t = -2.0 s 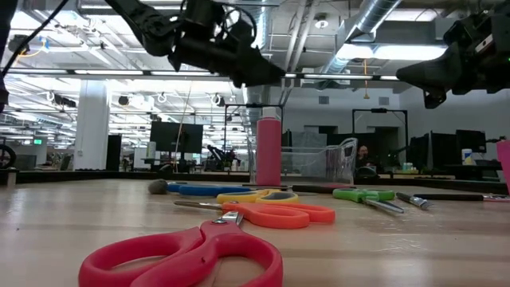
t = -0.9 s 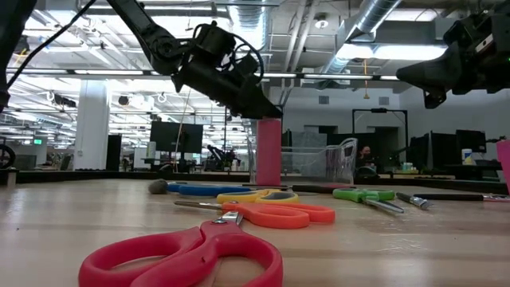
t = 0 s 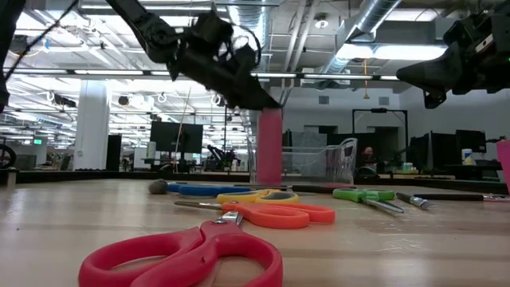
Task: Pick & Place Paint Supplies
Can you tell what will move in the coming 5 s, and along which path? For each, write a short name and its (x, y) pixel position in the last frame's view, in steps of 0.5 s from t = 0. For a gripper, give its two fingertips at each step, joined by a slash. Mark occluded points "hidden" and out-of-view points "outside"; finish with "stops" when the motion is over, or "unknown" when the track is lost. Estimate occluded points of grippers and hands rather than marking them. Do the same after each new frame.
pink paint bottle: (269, 142) (234, 66) (153, 25) (129, 37) (130, 38) (128, 33) (127, 29) (131, 10) (111, 48) (69, 65) (42, 58)
robot's left gripper: (273, 103)/(276, 101) (235, 26)/(235, 20) outside (148, 3)/outside (147, 7)/outside (148, 5)/outside outside outside (128, 19)/(128, 12) (103, 40)/(103, 32) (86, 34)/(83, 24)

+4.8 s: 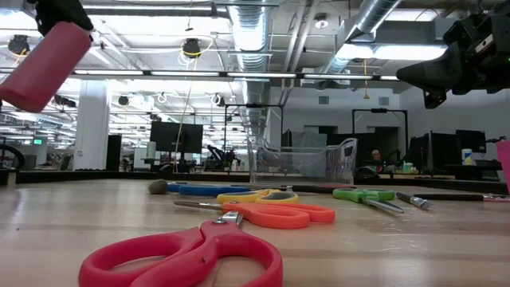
pink paint bottle: (47, 62) (35, 51) (16, 16) (2, 17) (0, 10) hidden hidden hidden hidden hidden hidden
robot's left gripper: (92, 40)/(91, 31) (85, 27)/(82, 16) outside outside outside outside outside outside outside outside outside

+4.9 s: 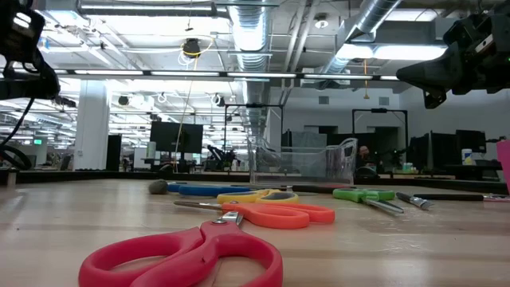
robot's left gripper: outside outside outside outside outside (204, 71)/(213, 59) (180, 132)/(193, 126) (150, 159)/(167, 154) (169, 157)/(186, 149) (172, 157)/(189, 152) (176, 175)/(193, 172)

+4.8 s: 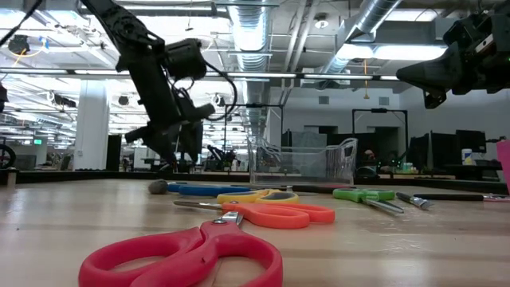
thin black paintbrush: hidden hidden hidden (161, 183) (175, 156) (202, 92) (206, 64) (215, 56) (251, 67) (273, 86) (281, 103)
robot's left gripper: (177, 162)/(194, 158) (174, 177)/(192, 175) (173, 183)/(181, 183) (178, 181)/(178, 181) (195, 161)/(195, 161) (220, 84)/(220, 84) (228, 52)/(228, 52) (236, 39)/(236, 38) (259, 45)/(259, 45) (285, 63)/(286, 63) (288, 100)/(288, 100)

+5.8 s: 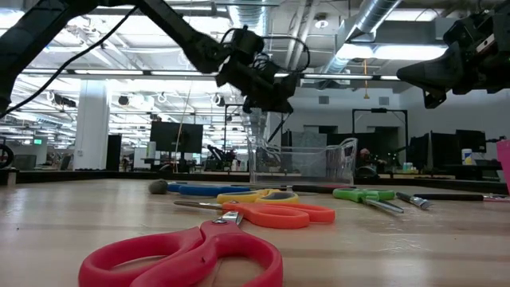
thin black paintbrush: (279, 128) (283, 118) (283, 147) (279, 150) (274, 153) (273, 154) (274, 162) (275, 174) stops
robot's left gripper: (290, 106)/(290, 106) (295, 99)/(295, 99) (295, 130)/(296, 130) (291, 134)/(292, 134) (290, 136)/(290, 136) (288, 140)/(289, 140) (289, 139)/(290, 139) (291, 97)/(299, 94) outside (160, 61)/(160, 61) (142, 129)/(142, 129)

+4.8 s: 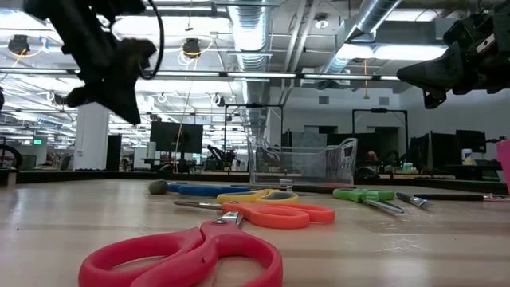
large round paintbrush: (167, 186) (167, 186) (167, 186) (167, 186) (167, 186) (166, 186) (160, 185) (168, 182) (188, 150) (226, 69) (252, 16)
robot's left gripper: (137, 121)/(137, 121) (152, 134)/(152, 134) (163, 144)/(173, 141) (138, 166)/(166, 159) (139, 185)/(168, 178) (130, 189)/(155, 185) (133, 189)/(150, 186) (142, 188)/(142, 188) (166, 154)/(166, 154) (212, 76)/(212, 76) outside

